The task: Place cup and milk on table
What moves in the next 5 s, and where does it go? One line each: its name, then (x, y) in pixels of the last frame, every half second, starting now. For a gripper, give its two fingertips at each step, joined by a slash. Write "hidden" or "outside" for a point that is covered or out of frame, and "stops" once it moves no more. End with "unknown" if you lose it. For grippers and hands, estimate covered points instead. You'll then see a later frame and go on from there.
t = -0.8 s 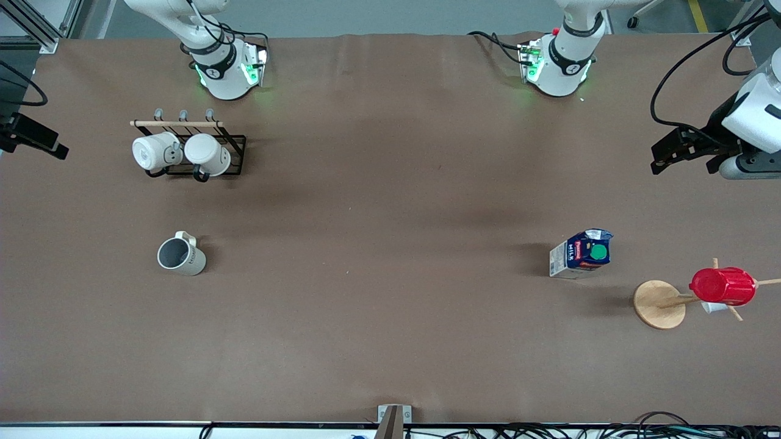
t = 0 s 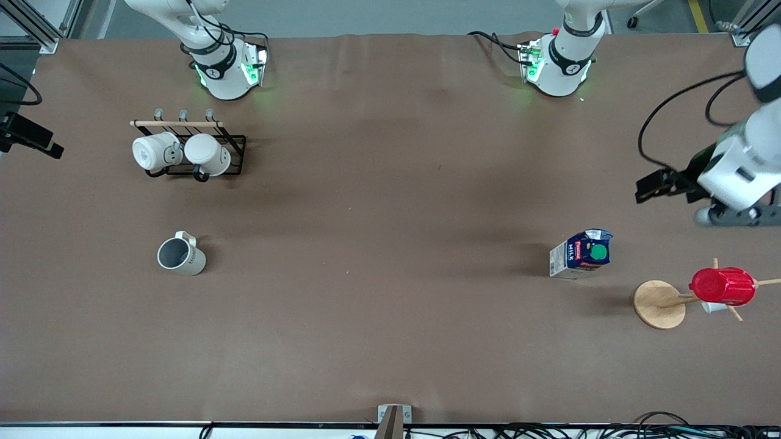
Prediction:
grey mug: (181, 254) (181, 254) (181, 254) (181, 254) (181, 254) (191, 252) (269, 244) (351, 238) (383, 238) stops
blue and white milk carton: (580, 254) (580, 254) (580, 254) (580, 255) (586, 258) (594, 252) (601, 247) (606, 244) (596, 242) (557, 236) (518, 235)
robot's left gripper: (639, 200)/(685, 199) (599, 246)/(637, 246) (586, 248)/(623, 248) (584, 252)/(611, 253) (590, 255)/(603, 255) (601, 248)/(615, 248) (611, 235)/(626, 236) (611, 234)/(627, 235) (612, 234)/(628, 236) (579, 228)/(595, 230) (488, 218)/(503, 218)
robot's right gripper: (13, 148)/(60, 153) (42, 169)/(87, 174) (111, 229)/(148, 229) (139, 256)/(173, 253) (155, 259)/(174, 257) (170, 253)/(172, 253) (258, 248)/(260, 248) (344, 237)/(346, 237) (368, 236)/(370, 236) (362, 236)/(378, 238) (292, 232)/(329, 244)

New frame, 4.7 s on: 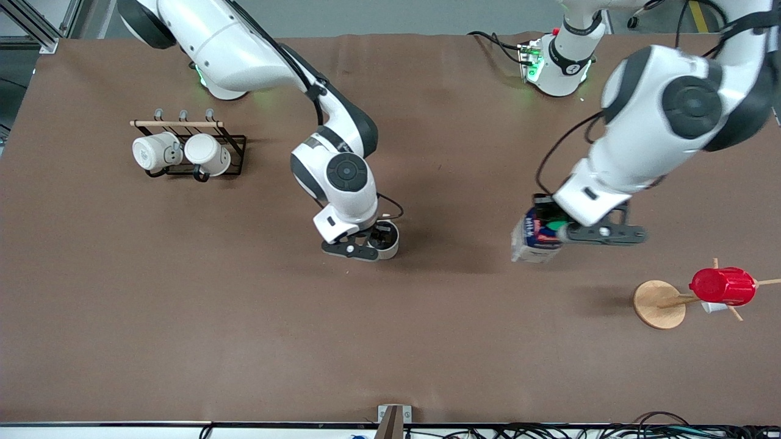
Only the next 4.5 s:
blue and white milk carton: (538, 233) (500, 236) (462, 240) (429, 242) (422, 236) stops
robot's left gripper: (537, 222)/(552, 223) (457, 222)/(471, 221) (432, 232)/(445, 230) (426, 238)/(439, 236) (417, 233)/(430, 231) (411, 229)/(424, 228) (411, 232)/(423, 230) (402, 236)/(437, 231) (502, 263)/(545, 250) (640, 205)/(691, 194)
robot's right gripper: (348, 236)/(376, 241) (214, 224)/(253, 243) (57, 189)/(101, 206) (2, 155)/(50, 168) (6, 162)/(54, 172) (4, 161)/(51, 172) (3, 161)/(51, 172) (9, 162)/(57, 172) stops

